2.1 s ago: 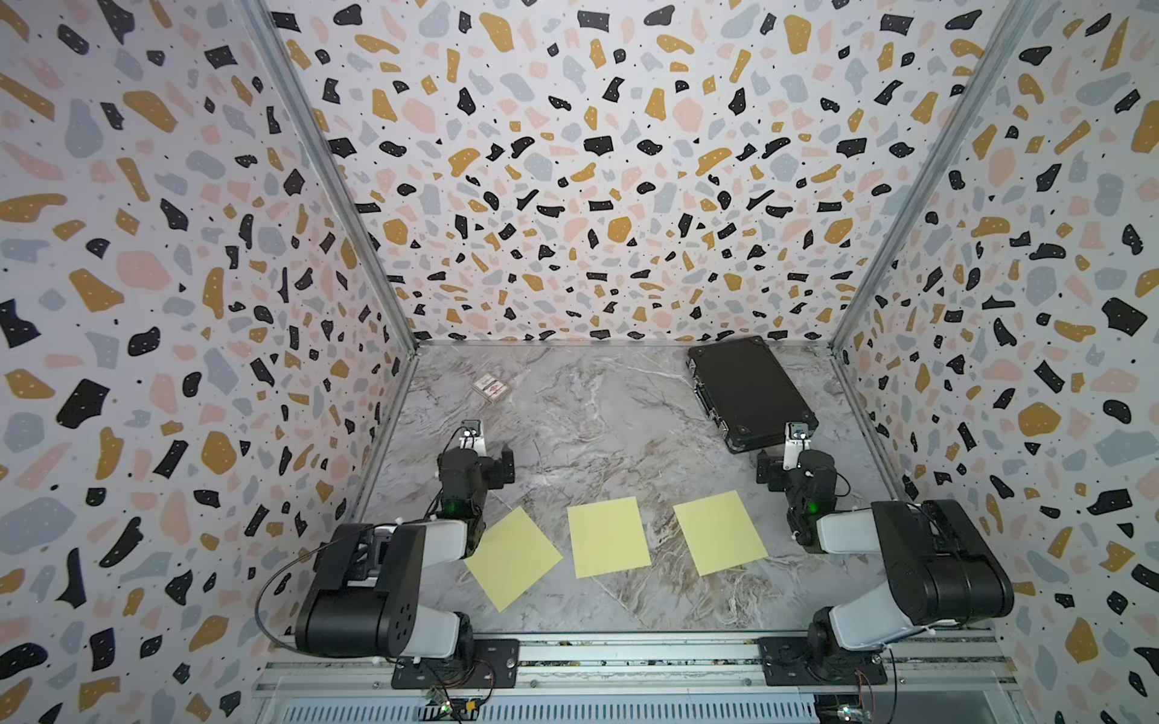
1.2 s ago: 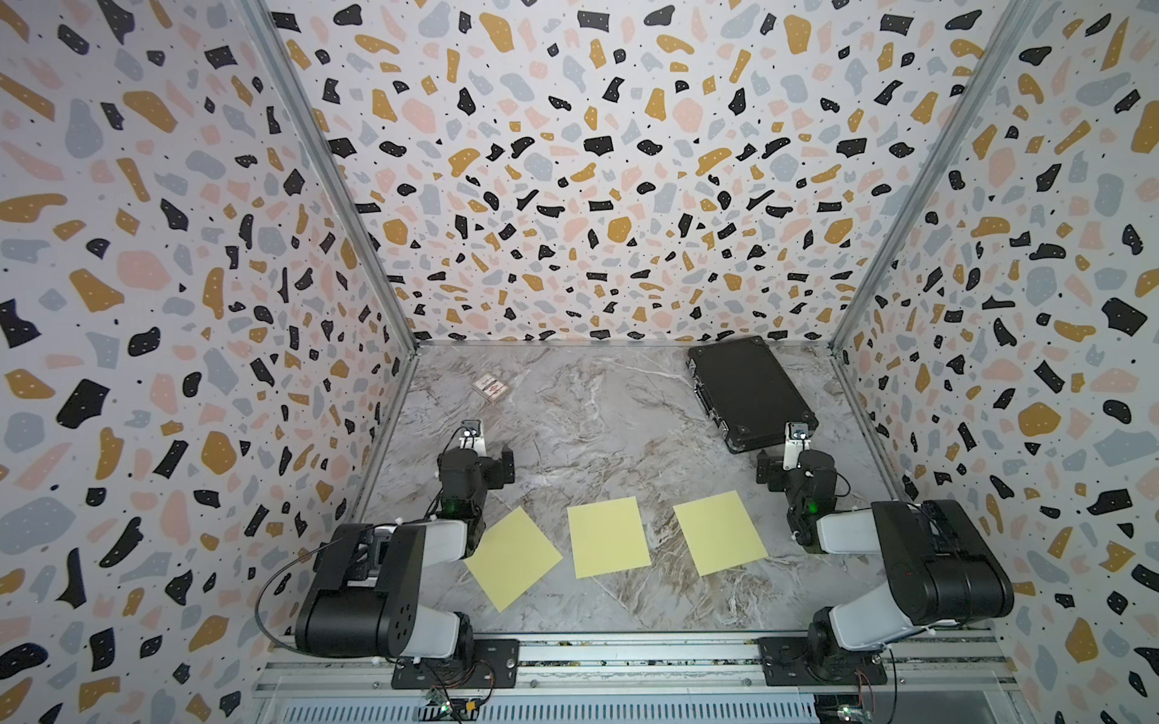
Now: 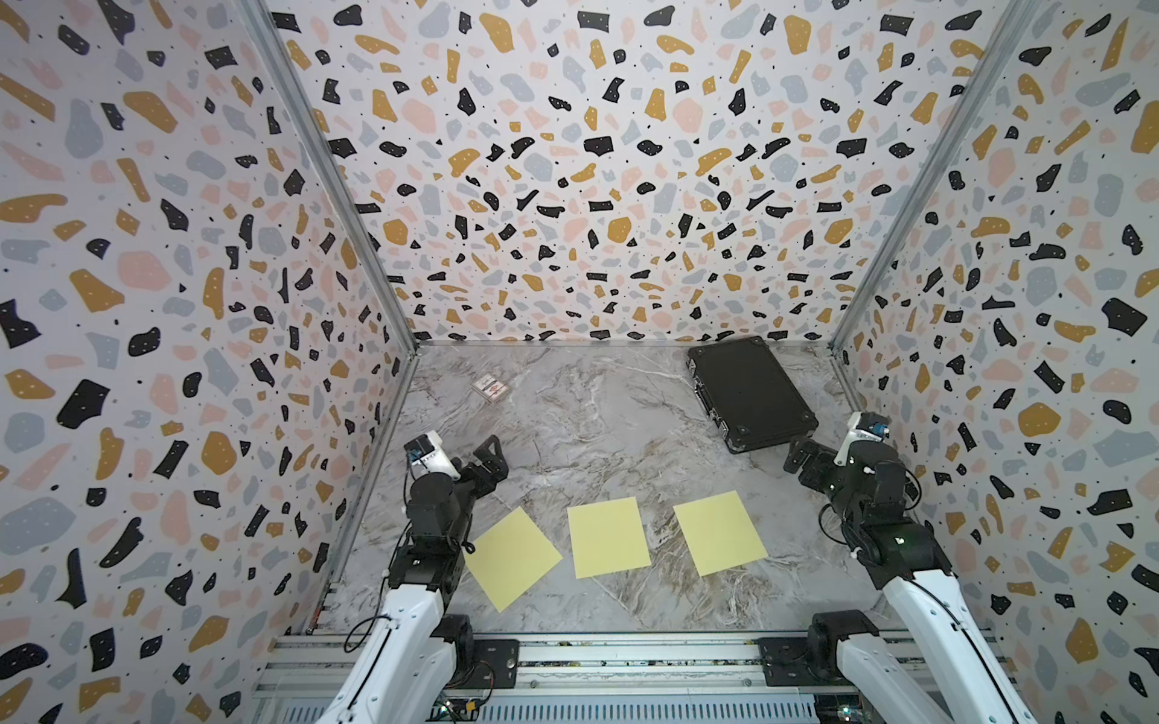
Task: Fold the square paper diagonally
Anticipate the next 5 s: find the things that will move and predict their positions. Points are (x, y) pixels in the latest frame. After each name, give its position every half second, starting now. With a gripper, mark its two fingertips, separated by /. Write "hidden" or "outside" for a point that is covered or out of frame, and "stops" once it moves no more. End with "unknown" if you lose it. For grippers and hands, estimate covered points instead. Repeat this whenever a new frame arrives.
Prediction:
robot's left gripper: (459, 457)/(495, 437) (554, 491)/(574, 486) (581, 519)/(591, 517) stops
robot's right gripper: (792, 438)/(840, 458) (714, 497)/(749, 505) (671, 548)/(697, 554) (647, 561)/(673, 569) (641, 562)/(665, 572) (634, 556)/(657, 569) (624, 546)/(645, 559) (614, 531)/(631, 545) (600, 508)/(618, 520) (610, 516)/(628, 529) (598, 509)/(613, 518)

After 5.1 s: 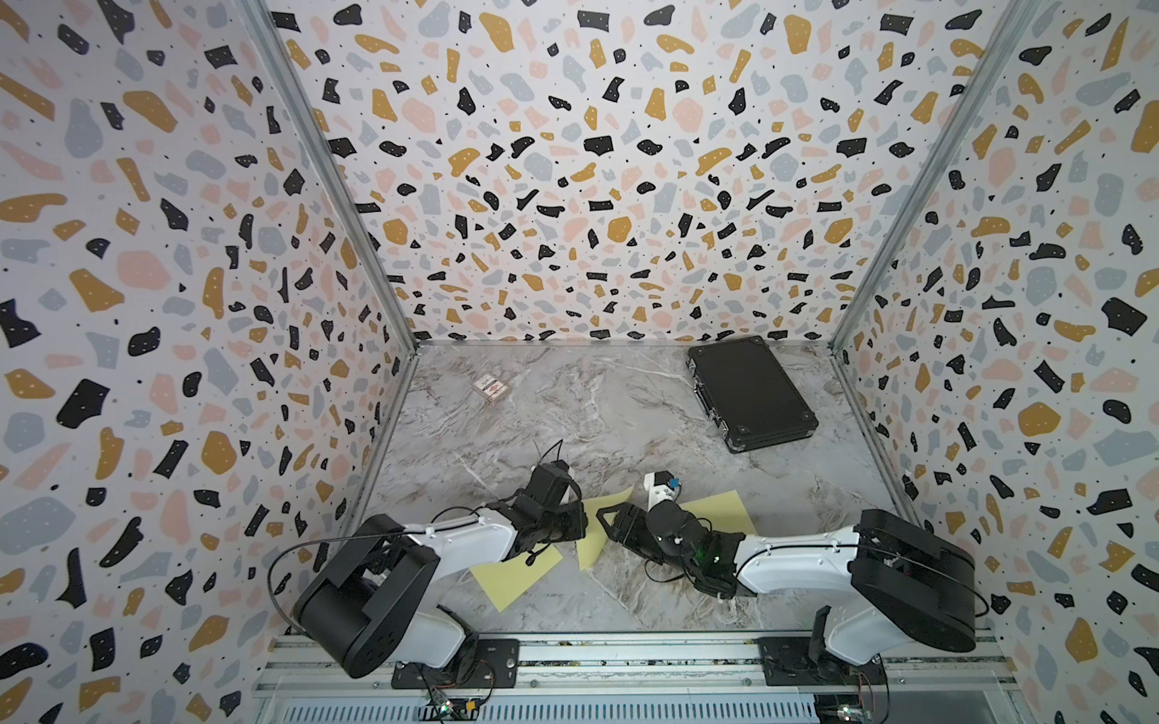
yellow square paper: (605, 527) (607, 528) (607, 530) (607, 530) (611, 530) (621, 546) (629, 563) (632, 567) (632, 566) (628, 561) (623, 559)
robot's left gripper: (581, 522)/(586, 521) (579, 521)/(584, 521) (576, 522)/(582, 521) (576, 522)/(581, 521) (578, 525)/(583, 525) (585, 539)/(587, 539) (587, 560)/(588, 560) stops
robot's right gripper: (598, 511)/(616, 522) (614, 522)/(634, 533) (629, 530)/(642, 538) (634, 543)/(644, 549) (646, 542)/(647, 543) (659, 553)/(660, 553) (672, 562)/(673, 561) (672, 559)/(673, 558) (669, 560)/(670, 560) (636, 555)/(637, 555) (613, 551)/(613, 551)

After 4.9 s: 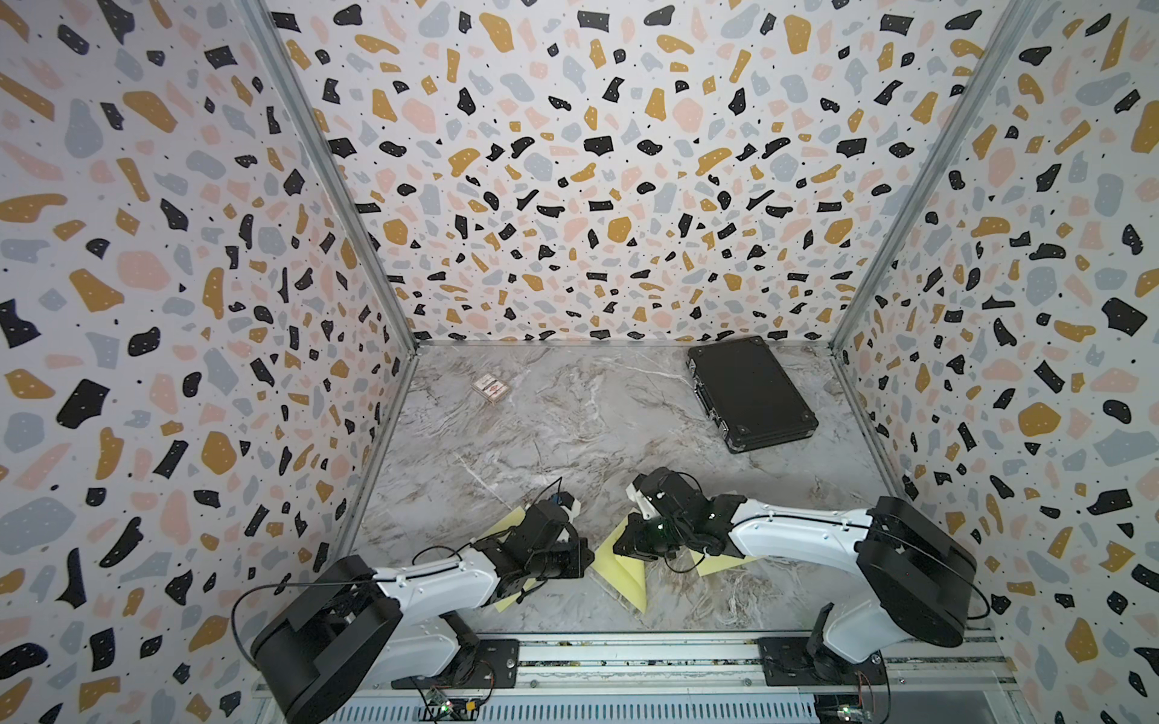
robot's right gripper: (614, 550)/(615, 550) (602, 556)/(603, 557) stops

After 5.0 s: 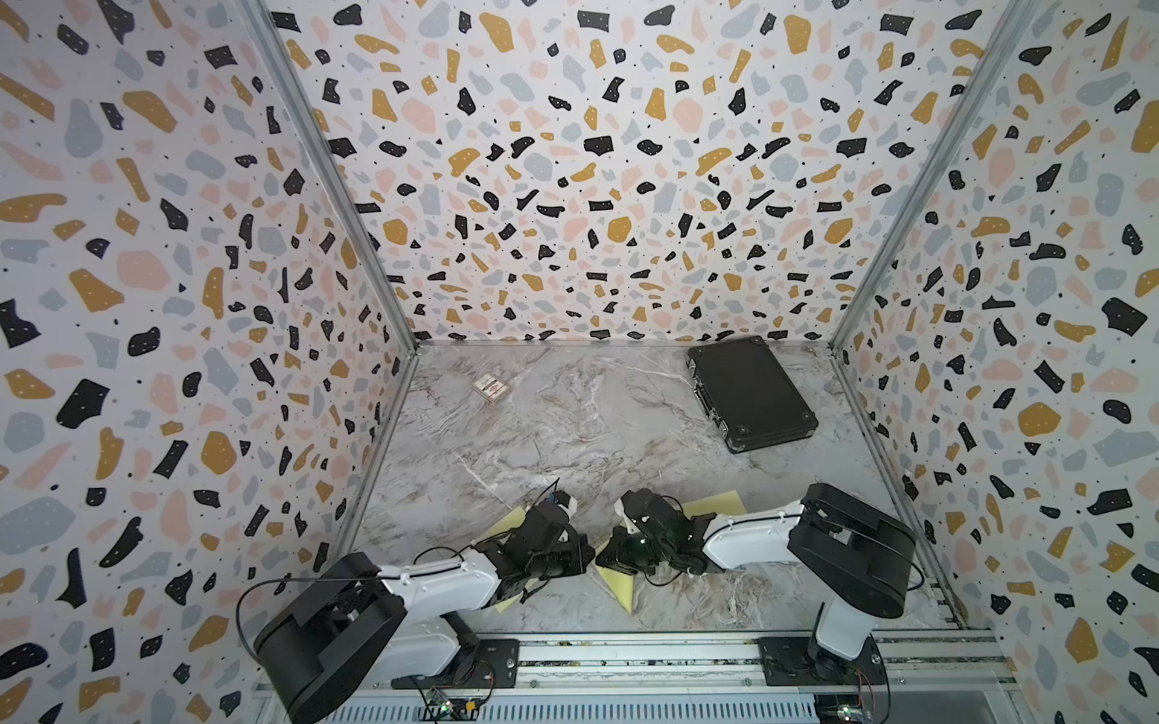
robot's right gripper: (598, 560)/(599, 561) (600, 556)/(602, 556) (610, 553)/(613, 554) (626, 558)/(630, 559) (641, 561)/(648, 564) (634, 548)/(646, 555) (628, 539)/(636, 543) (632, 538)/(633, 538) (635, 522)/(644, 527) (639, 516)/(640, 516) (639, 501)/(643, 503)

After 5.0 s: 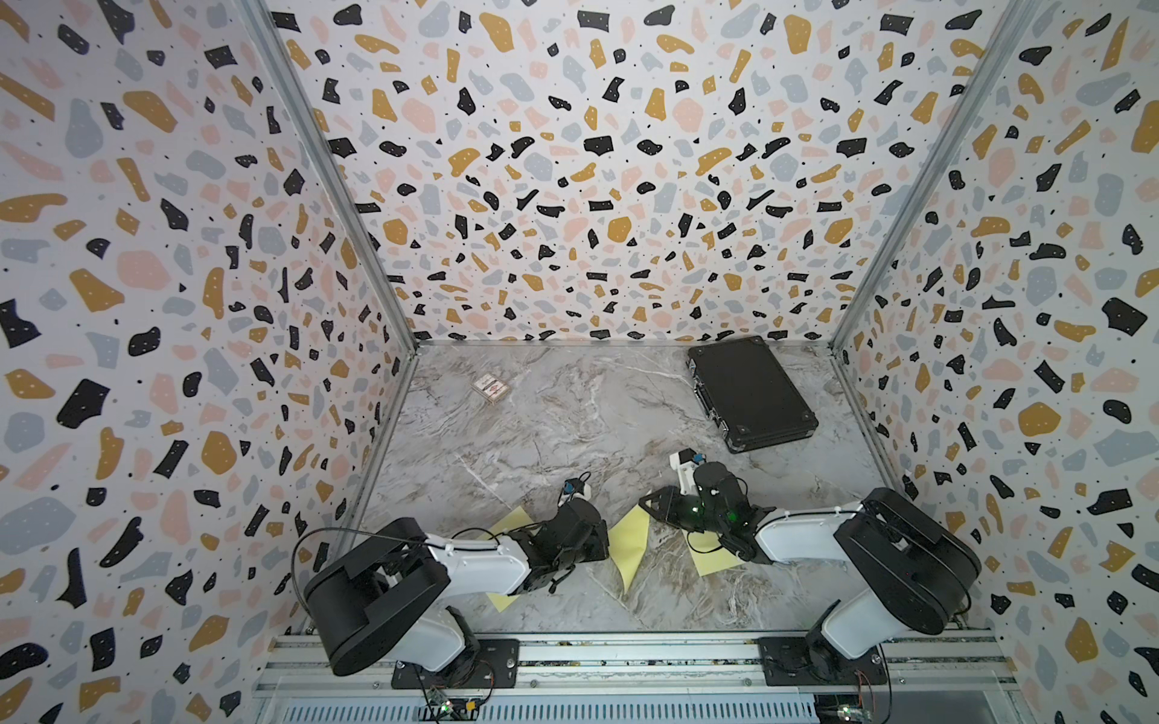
robot's right gripper: (639, 501)/(643, 503) (640, 497)/(646, 500) (642, 496)/(651, 501) (663, 525)/(676, 535) (651, 548)/(663, 559) (640, 544)/(650, 555) (639, 550)/(640, 552) (641, 543)/(647, 552) (637, 554)/(644, 563) (634, 562)/(634, 563) (627, 560)/(632, 567)

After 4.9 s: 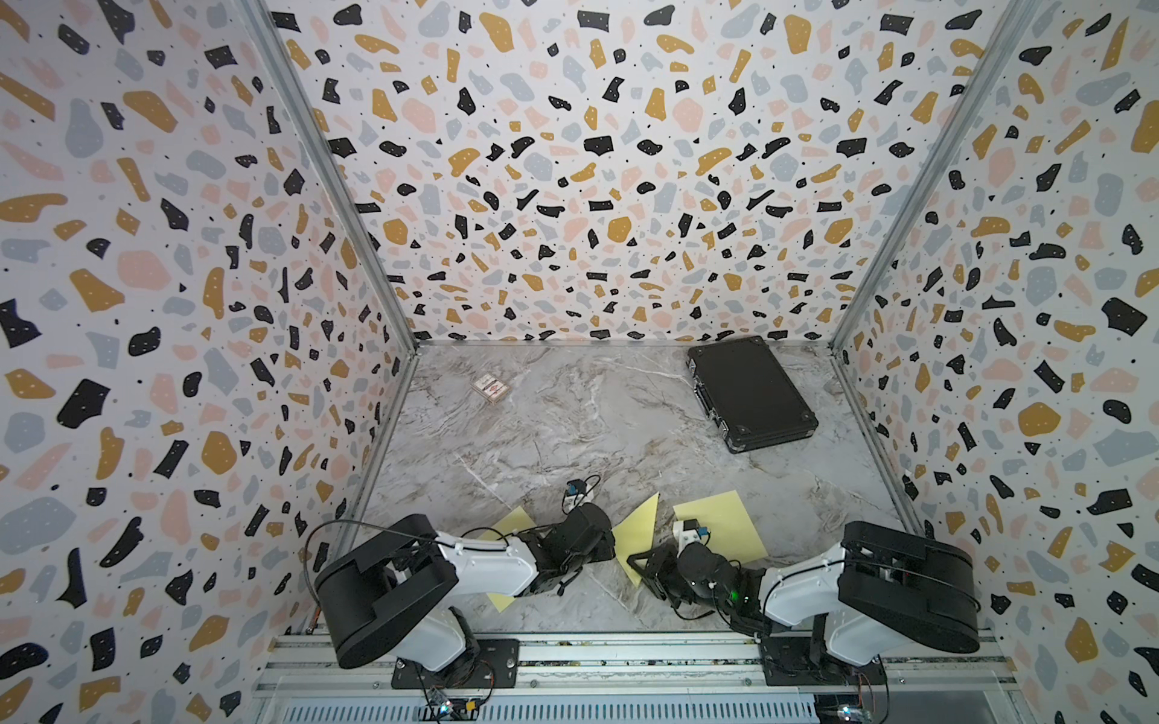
yellow square paper: (636, 538) (636, 539) (636, 539) (636, 539) (637, 541) (644, 534) (674, 508) (747, 479) (770, 489) (771, 482) (768, 469)
robot's left gripper: (606, 539)/(607, 539) (606, 539)/(607, 538) (606, 539)/(607, 538) (606, 539)/(607, 539) (606, 541)/(607, 541) (608, 543)/(608, 542) (579, 553)/(592, 554) (569, 561)/(581, 562) stops
robot's right gripper: (629, 558)/(633, 565) (627, 567)/(629, 570) (627, 568)/(632, 574) (624, 565)/(633, 576) (634, 547)/(642, 554) (639, 534)/(640, 535) (646, 512)/(646, 512) (766, 468)/(767, 469) (784, 483)/(784, 484) (787, 479)/(787, 479) (784, 467)/(785, 468)

